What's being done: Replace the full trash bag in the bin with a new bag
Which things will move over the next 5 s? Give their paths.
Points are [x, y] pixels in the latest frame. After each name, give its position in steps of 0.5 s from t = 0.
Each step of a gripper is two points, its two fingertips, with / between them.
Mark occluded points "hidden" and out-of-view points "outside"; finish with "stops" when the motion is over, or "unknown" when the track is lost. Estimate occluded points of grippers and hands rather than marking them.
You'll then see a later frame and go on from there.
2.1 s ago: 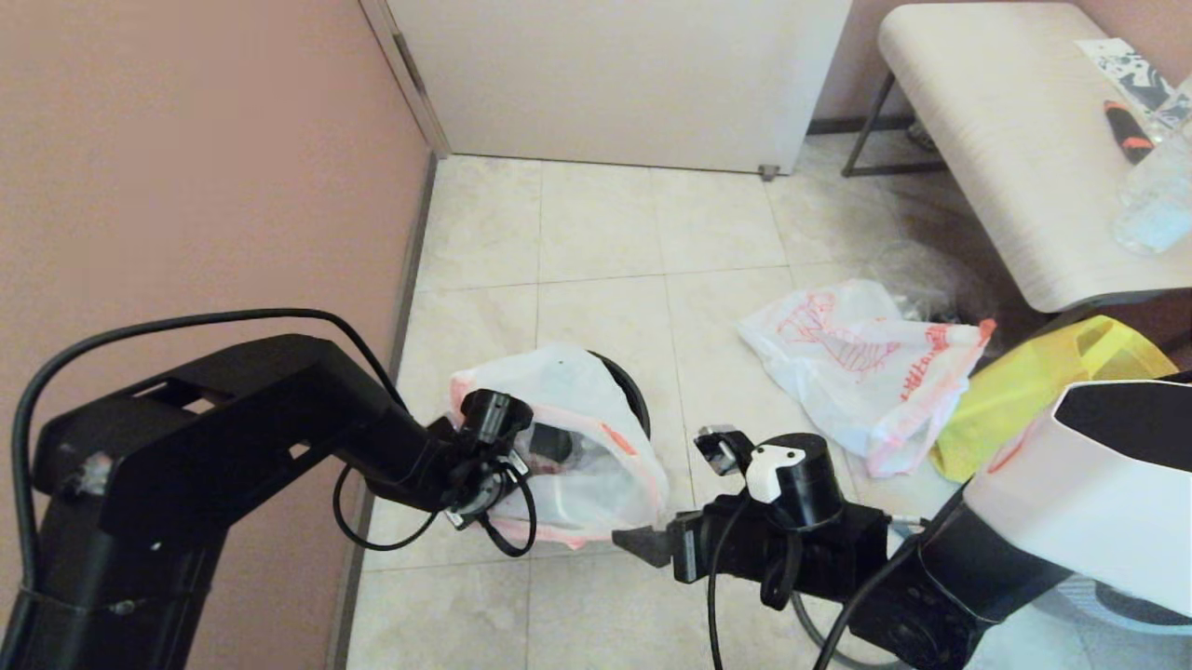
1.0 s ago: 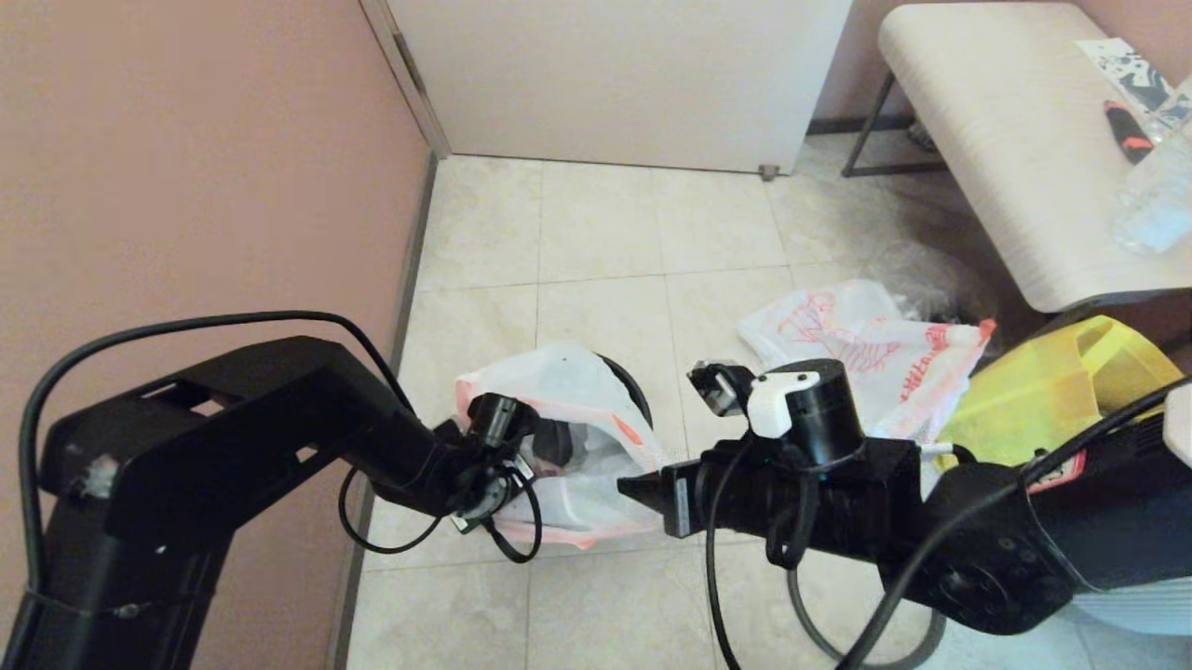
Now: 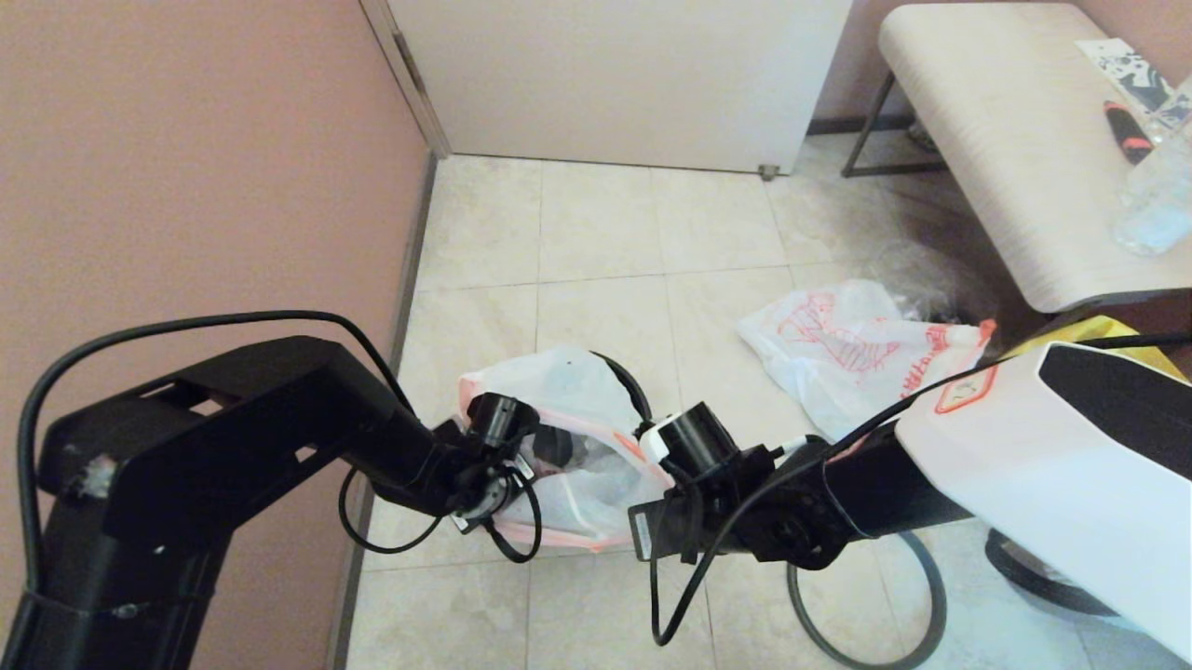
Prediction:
white plastic bag with red print: [568, 448] [575, 451] [583, 454] [592, 459] [607, 475] [613, 483] [613, 486] [613, 487] [621, 492] stops
round dark trash bin: [561, 441] [567, 444] [574, 448] [583, 454] [602, 473] [610, 483] [611, 484] [612, 487] [618, 492] stops
robot's left gripper: [496, 494]/[504, 489] [497, 494]/[504, 489] [505, 500]/[513, 495] [513, 509]/[521, 504] [528, 518]/[536, 514] [533, 524]/[542, 520] [535, 525]/[543, 521] [538, 525]/[546, 521] [541, 526]/[549, 522] stops
robot's right gripper: [654, 518]/[655, 518] [653, 501]/[654, 501] [676, 469]/[678, 469] [688, 429]/[689, 429] [695, 406]/[696, 406] [698, 406]/[699, 406] [686, 464]/[688, 464] [666, 481]/[668, 481] [647, 436]/[649, 436] [677, 391]/[679, 391] [688, 388]/[689, 388]

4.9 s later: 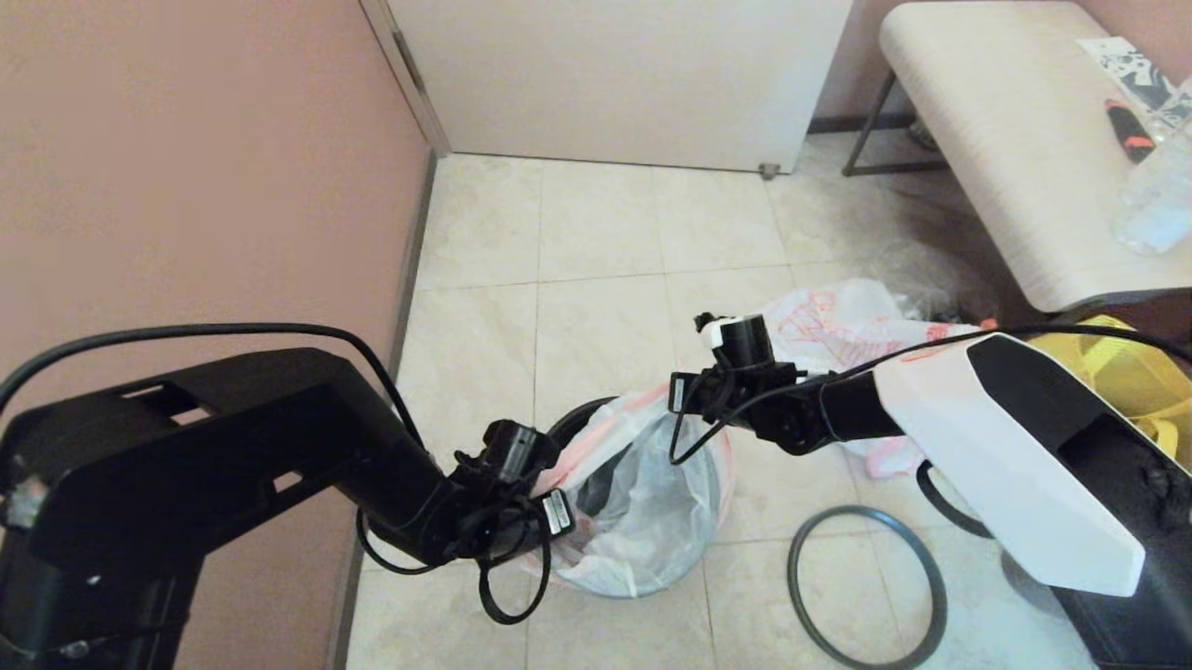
white plastic bag with red print: [629, 491] [630, 496] [637, 508] [646, 531] [648, 541] [657, 556] [670, 573] [677, 584] [671, 576] [661, 559] [650, 541]
round dark trash bin: [622, 493] [624, 496] [633, 508] [644, 531] [649, 541] [659, 556] [670, 573] [677, 584] [671, 576] [661, 561] [650, 545]
robot's left gripper: [546, 530]/[554, 526] [553, 532]/[562, 530] [564, 556]/[574, 554] [565, 572]/[577, 571] [568, 587]/[579, 587] [570, 591]/[581, 592] [578, 590]/[588, 592] [575, 598]/[585, 601] [574, 603]/[584, 606] [577, 596]/[587, 599] [563, 550]/[573, 551]
robot's right gripper: [689, 382]/[690, 382] [668, 387]/[669, 387] [654, 377]/[656, 377] [653, 403]/[654, 403] [645, 402]/[647, 402] [622, 413]/[624, 412] [638, 457]/[639, 456] [652, 451]/[653, 450] [626, 441]/[627, 440] [625, 429]/[626, 429] [677, 412]/[678, 412]

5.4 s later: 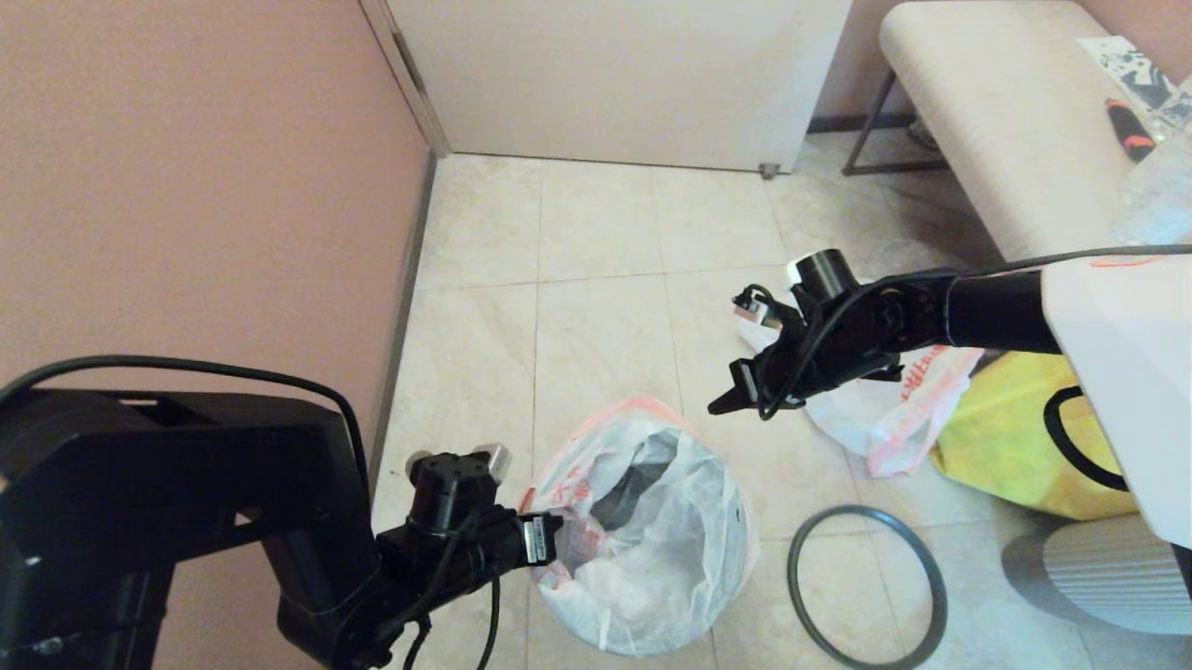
white plastic bag with red print: [641, 527] [626, 490] [626, 493] stops
round dark trash bin: [641, 532] [628, 495] stops
robot's left gripper: [550, 520]/[559, 520] [544, 496]/[553, 494] [528, 502]/[571, 495] [501, 481]/[553, 472] [520, 461]/[521, 461] [521, 468]/[522, 467] [526, 481]/[528, 481] [526, 502]/[527, 502] [519, 513]/[520, 513] [501, 476]/[502, 475] [501, 474]/[502, 473]
robot's right gripper: [714, 405]/[715, 405] [742, 397]/[744, 397] [756, 389]/[757, 389] [756, 411]/[757, 411] [761, 418]/[763, 418] [757, 431]/[759, 431] [751, 430]/[752, 431] [751, 439]/[752, 439] [713, 400]/[714, 400] [662, 435]/[664, 435] [639, 490]/[640, 489]

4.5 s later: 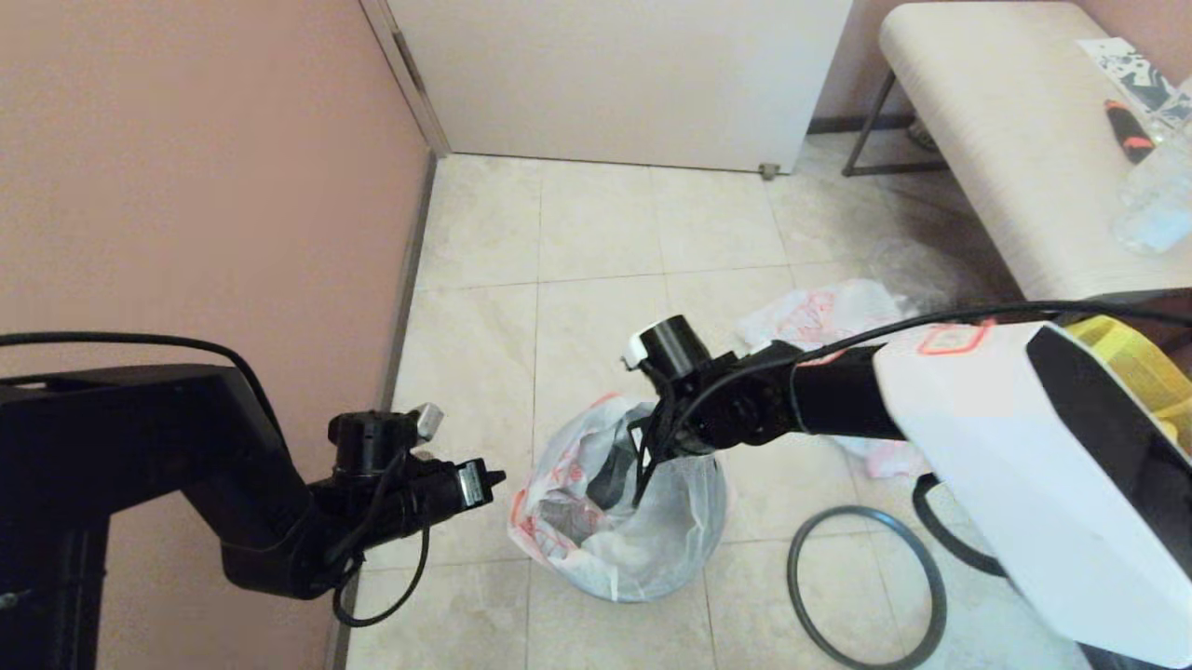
gray bin rim ring: [866, 588] [866, 588] [866, 588] [866, 588] [866, 588] [866, 588] [866, 588] [866, 588] [866, 588] [851, 574] [857, 552]
robot's right gripper: [664, 431]/[666, 431] [637, 486]/[638, 485] [667, 531]/[668, 530] [649, 507]/[650, 506] [757, 494]/[758, 493] [902, 498]/[903, 498] [926, 535]/[927, 535] [911, 545]/[931, 537] [899, 542]/[935, 528] [917, 538]/[918, 538] [932, 533]/[933, 533]

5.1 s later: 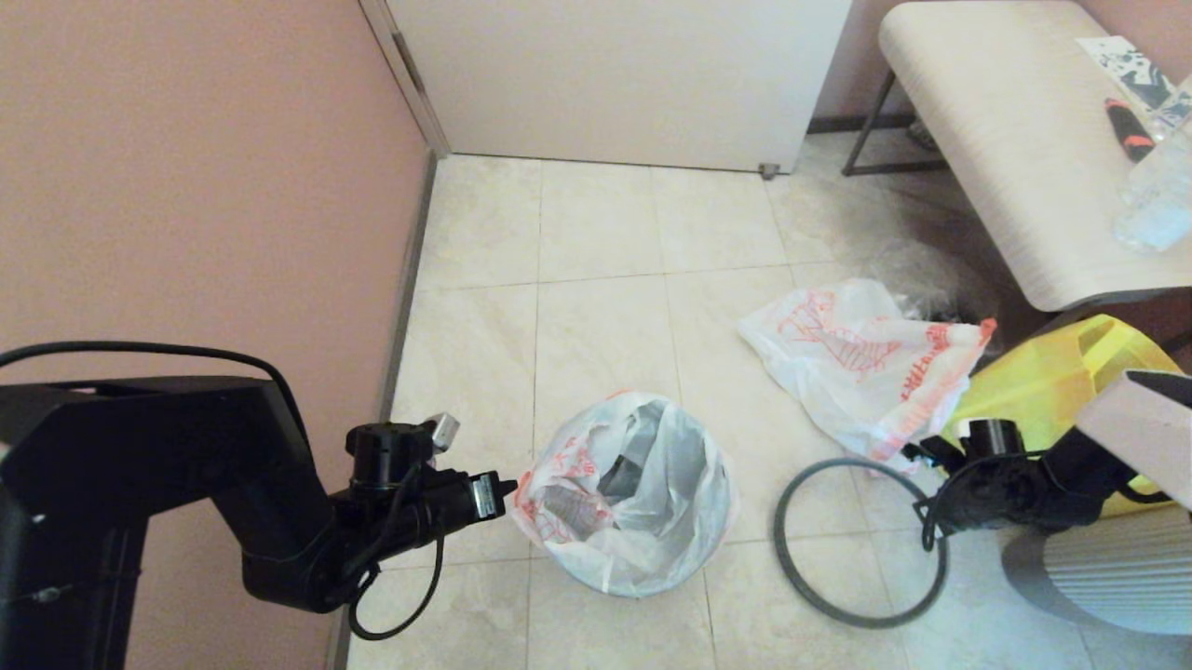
gray bin rim ring: [861, 543] [855, 425] [777, 436] [694, 456] [632, 476] [627, 490] [625, 491] [627, 492] stops
robot's left gripper: [513, 485]/[514, 484] [513, 488]/[514, 488] [514, 489]/[515, 489] [498, 466]/[499, 466] stops
robot's right gripper: [938, 511]/[939, 510] [953, 393]/[954, 393] [950, 302]/[952, 302] [837, 385]/[839, 385] [730, 445]/[731, 445] [719, 463]/[720, 463] [724, 463]/[726, 463] [718, 459]/[719, 459] [734, 452]/[736, 452] [738, 451]/[740, 451] [729, 460]/[730, 459]

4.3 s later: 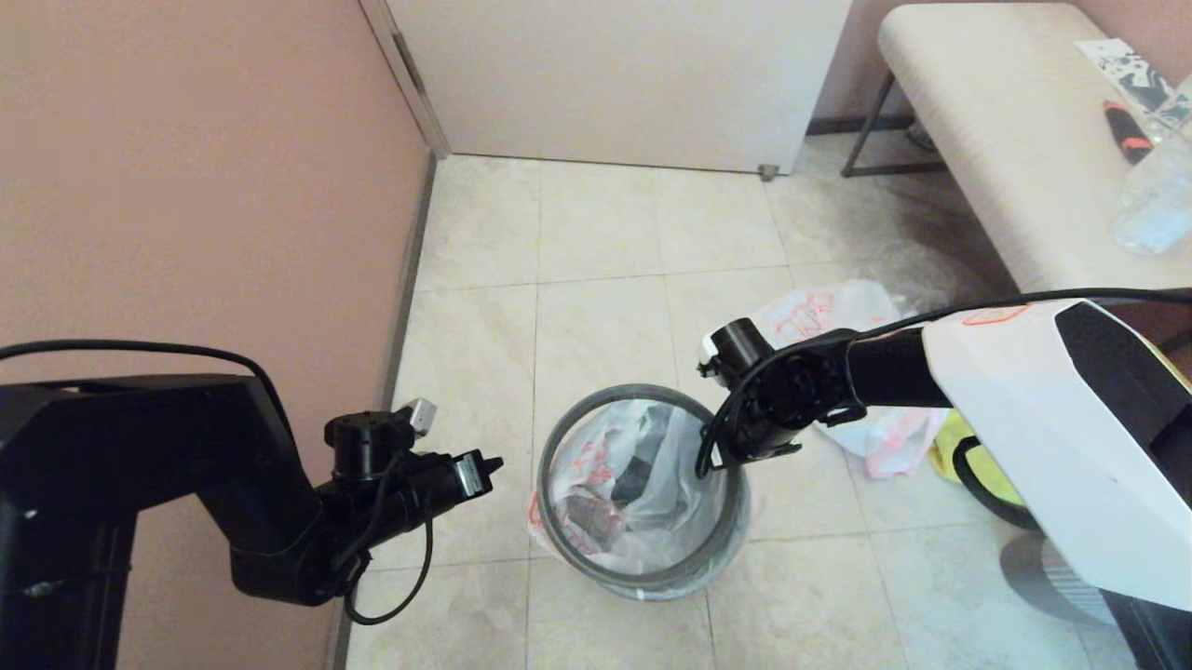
robot's right gripper: [737, 452]/[738, 452] [733, 460]/[734, 459] [728, 462]/[730, 462] [724, 458]/[725, 458] [727, 453]/[729, 453] [738, 455]/[740, 455] [733, 456]/[734, 455] [726, 455]/[727, 454] [712, 458]/[734, 451] [704, 464]/[760, 452] [696, 450]/[733, 458]

